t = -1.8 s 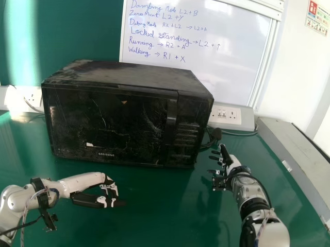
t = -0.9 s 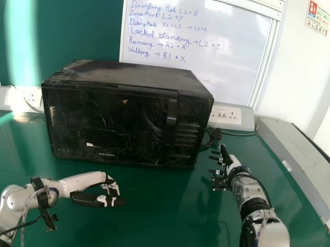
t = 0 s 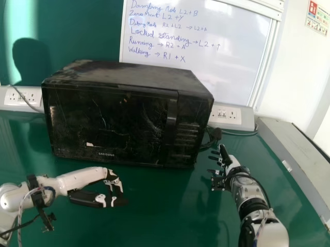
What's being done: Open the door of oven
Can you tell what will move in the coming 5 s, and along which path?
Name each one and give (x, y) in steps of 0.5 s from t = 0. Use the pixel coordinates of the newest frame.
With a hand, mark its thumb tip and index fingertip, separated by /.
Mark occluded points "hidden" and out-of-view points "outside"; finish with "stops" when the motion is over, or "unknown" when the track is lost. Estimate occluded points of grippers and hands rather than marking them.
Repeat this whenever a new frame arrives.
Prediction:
left robot hand: (127, 202)/(121, 201) (125, 195)/(120, 195) (123, 180)/(128, 192) (114, 154)/(129, 178) (90, 123)/(128, 157) (71, 108)/(122, 134) (66, 107)/(119, 124) (67, 110)/(122, 124) (74, 116)/(126, 127) (85, 119)/(130, 127) (96, 117)/(133, 124)

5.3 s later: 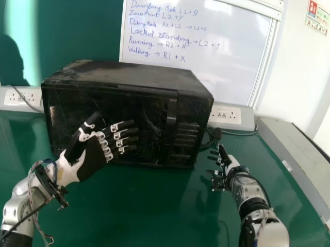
left robot hand: (98, 113)/(134, 121) (113, 112)/(141, 121) (123, 114)/(143, 124) (129, 114)/(143, 125) (132, 114)/(145, 126) (136, 113)/(147, 126) (139, 113)/(150, 126) (143, 113)/(153, 127) (146, 116)/(155, 129) (150, 118)/(158, 131) (156, 118)/(163, 132)

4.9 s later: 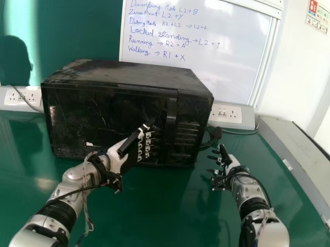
left robot hand: (154, 119)/(161, 132) (163, 117)/(168, 129) (171, 122)/(171, 135) (174, 121)/(173, 136) (175, 121)/(175, 137) (175, 121)/(176, 138) (176, 120)/(177, 138) (177, 120)/(179, 140) stops
right robot hand: (222, 145)/(212, 151) (221, 144)/(212, 151) (220, 145)/(210, 151) (219, 145)/(209, 151) (217, 145)/(207, 152) stops

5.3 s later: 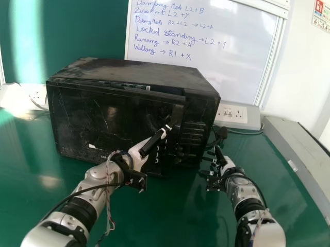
black microwave oven door: (115, 128) (114, 127) (113, 127) (112, 128) (110, 129) (108, 133) (106, 137) (103, 140) (98, 145) (91, 150) (82, 156)
left robot hand: (176, 121)/(181, 142) (176, 121)/(183, 142) (177, 125)/(184, 147) (178, 129)/(186, 152) (178, 133)/(188, 157) (171, 137)/(184, 162) (164, 140)/(180, 167) (154, 145)/(173, 173) (130, 154)/(155, 184) (106, 161)/(134, 194) (80, 166)/(109, 203)
right robot hand: (217, 146)/(207, 152) (217, 144)/(207, 150) (217, 142)/(208, 149) (218, 140)/(210, 148) (218, 138)/(211, 147) (218, 139)/(210, 147) (217, 140)/(208, 147) stops

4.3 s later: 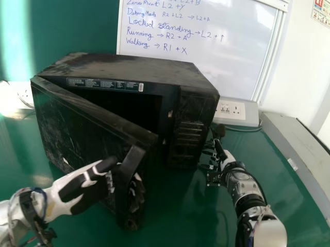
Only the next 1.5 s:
black microwave oven door: (94, 148) (86, 154) (77, 160) (68, 165)
left robot hand: (116, 160)/(144, 190) (90, 164)/(119, 199) (65, 169)/(94, 209) (36, 174)/(69, 219)

